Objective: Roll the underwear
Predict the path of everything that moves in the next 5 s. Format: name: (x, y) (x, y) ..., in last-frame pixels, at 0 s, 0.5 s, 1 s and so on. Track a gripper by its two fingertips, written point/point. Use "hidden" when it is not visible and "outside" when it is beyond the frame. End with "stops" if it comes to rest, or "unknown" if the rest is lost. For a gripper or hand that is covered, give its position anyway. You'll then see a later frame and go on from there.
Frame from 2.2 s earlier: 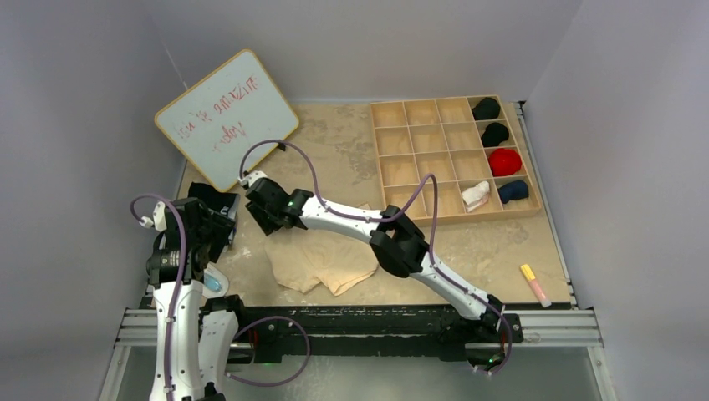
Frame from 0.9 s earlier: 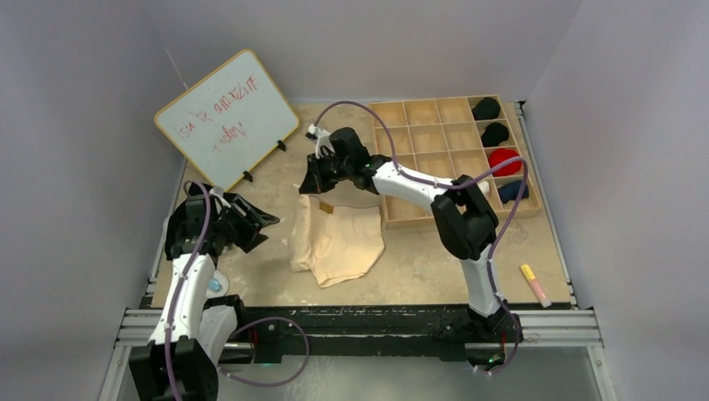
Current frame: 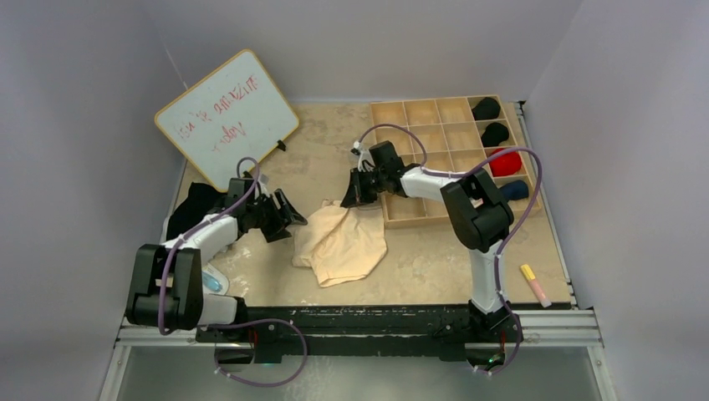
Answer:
beige underwear: (341, 243) (341, 243) (335, 235) (325, 242) stops
robot's left gripper: (292, 232)/(306, 221) (303, 229)/(308, 225) (285, 211)/(286, 210) (277, 224)/(278, 223) (321, 262)/(329, 262) (307, 249)/(327, 247) (319, 253)/(333, 253) (319, 249)/(333, 249) (319, 253)/(333, 252) (333, 262)/(345, 264) (331, 263)/(338, 264)
robot's right gripper: (342, 206)/(342, 206) (342, 205)/(342, 205) (325, 193)/(326, 193) (308, 195)/(309, 195) (342, 211)/(352, 211) (331, 198)/(343, 198) (329, 203)/(337, 203) (324, 200)/(330, 201) (326, 206)/(326, 206) stops

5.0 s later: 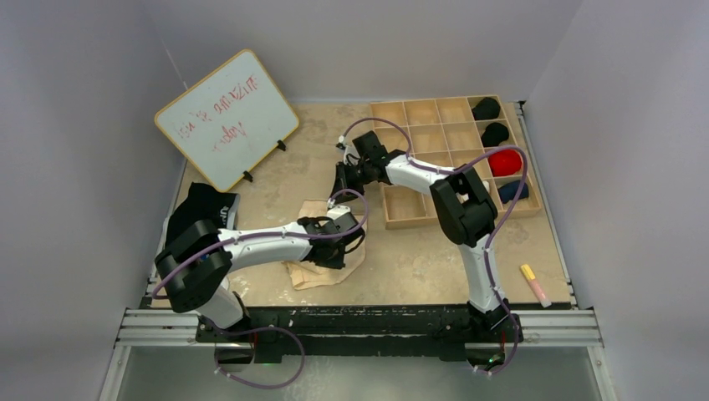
beige underwear: (326, 246) (322, 242) (318, 237) (314, 233) (319, 235) (327, 239) (333, 241) (337, 243) (340, 240) stops
robot's left gripper: (331, 262)/(337, 263) (326, 258)/(328, 258) (276, 240)/(278, 240) (253, 212)/(256, 211) (256, 210)/(258, 210) (305, 247)/(307, 247) (322, 264)/(324, 264) (338, 271)/(340, 271) (348, 277)/(350, 277) (322, 245)/(337, 243) (291, 255)/(314, 246)
robot's right gripper: (329, 203)/(329, 203) (327, 199)/(327, 199) (315, 181)/(315, 181) (312, 177)/(312, 177) (316, 181)/(316, 181) (345, 203)/(345, 203) (366, 221)/(366, 221) (371, 216)/(371, 216) (372, 210)/(373, 210) (365, 201)/(375, 199) (336, 212)/(346, 210)

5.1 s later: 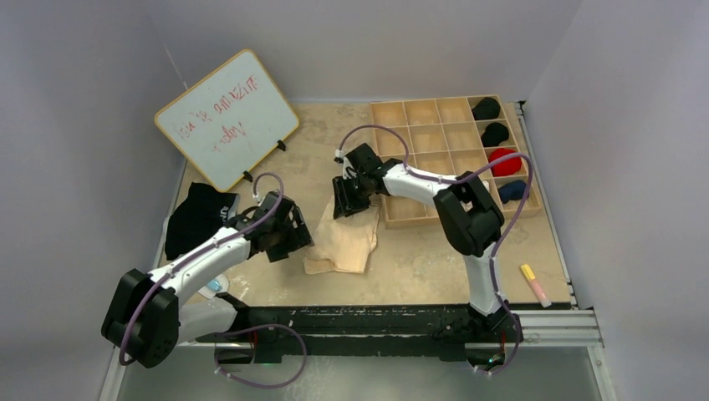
beige underwear: (345, 237) (340, 237) (333, 238) (327, 239) (327, 236) (328, 233) (328, 233) (328, 233) (327, 233) (324, 230) (321, 227)
robot's left gripper: (290, 254)/(313, 242) (303, 255)/(309, 250) (295, 263)/(296, 261) (283, 264)/(284, 262) (281, 267)/(285, 262) (287, 225)/(305, 215) (301, 196)/(320, 189) (312, 198)/(328, 194) (320, 198)/(322, 197) (312, 195)/(314, 194) (306, 196)/(308, 195)
robot's right gripper: (336, 216)/(345, 214) (336, 214)/(344, 212) (336, 215)/(342, 214) (335, 211)/(340, 211) (334, 207)/(339, 208) (330, 199)/(337, 198) (349, 223)/(357, 221) (349, 244)/(363, 240) (347, 234)/(363, 231) (341, 229)/(355, 229) (332, 220)/(340, 220)

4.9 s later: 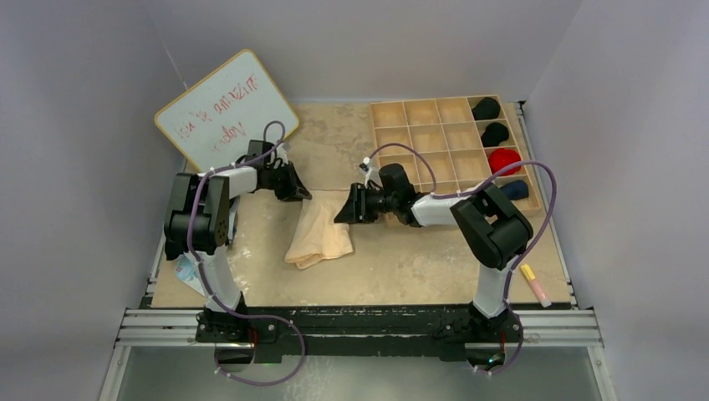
beige underwear: (321, 227) (321, 227) (320, 226) (322, 229) (323, 232) (325, 235) (325, 235) (325, 237) (326, 239) stops
robot's left gripper: (309, 197)/(311, 196) (299, 193)/(301, 191) (298, 194)/(300, 192) (288, 207)/(300, 198) (300, 216)/(310, 211) (313, 268)/(317, 265) (309, 264)/(317, 258) (301, 269)/(306, 265) (299, 276)/(302, 273) (300, 276)/(304, 274) (297, 261)/(307, 252)
robot's right gripper: (334, 220)/(342, 221) (330, 228)/(338, 228) (349, 233)/(349, 233) (352, 231)/(360, 229) (326, 203)/(329, 203) (329, 201)/(330, 201) (327, 200)/(332, 199) (321, 232)/(322, 231) (321, 259)/(322, 258) (330, 261)/(331, 261) (323, 267)/(324, 267)

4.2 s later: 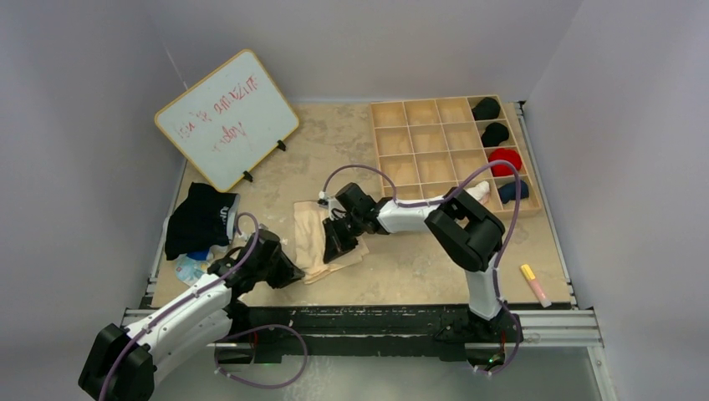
robot's left gripper: (300, 276)/(303, 273) (301, 277)/(306, 273) (293, 256)/(306, 246) (300, 221)/(310, 214) (313, 206)/(318, 204) (310, 197)/(319, 194) (306, 210)/(318, 206) (312, 237)/(324, 232) (309, 241)/(321, 235) (310, 227)/(323, 222) (335, 209)/(348, 204)
robot's right gripper: (325, 261)/(325, 261) (325, 257)/(326, 257) (329, 279)/(330, 278) (331, 260)/(332, 259) (343, 259)/(344, 258) (344, 260)/(349, 257) (352, 219)/(365, 216) (356, 233)/(369, 229) (355, 249)/(365, 245) (358, 253)/(367, 251) (360, 254)/(363, 254)

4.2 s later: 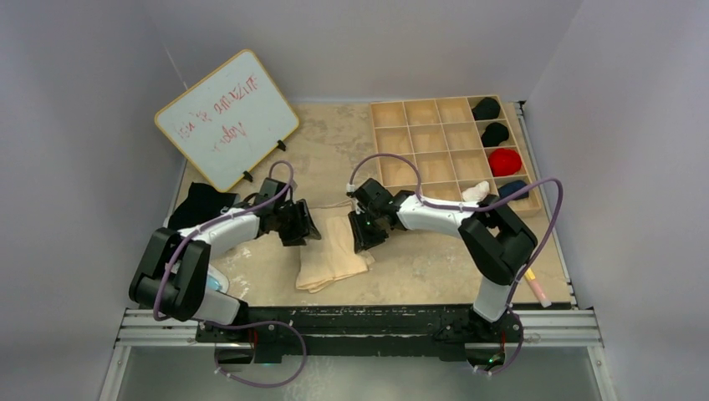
robot's left gripper: (307, 241)/(320, 236) (317, 208)/(331, 202) (343, 209)/(356, 202) (350, 208)/(362, 202) (355, 208)/(365, 206) (354, 209)/(363, 209) (355, 210)/(360, 210) (356, 209)/(358, 209) (345, 205)/(347, 204) (337, 196)/(339, 194) (325, 202)/(326, 201)
robot's right gripper: (356, 250)/(363, 248) (359, 255)/(366, 253) (359, 256)/(360, 255) (358, 255)/(359, 255) (360, 254)/(361, 254) (363, 254)/(364, 254) (363, 254)/(364, 254) (364, 254)/(364, 254) (366, 246)/(366, 246) (353, 244)/(353, 244) (336, 252)/(336, 252)

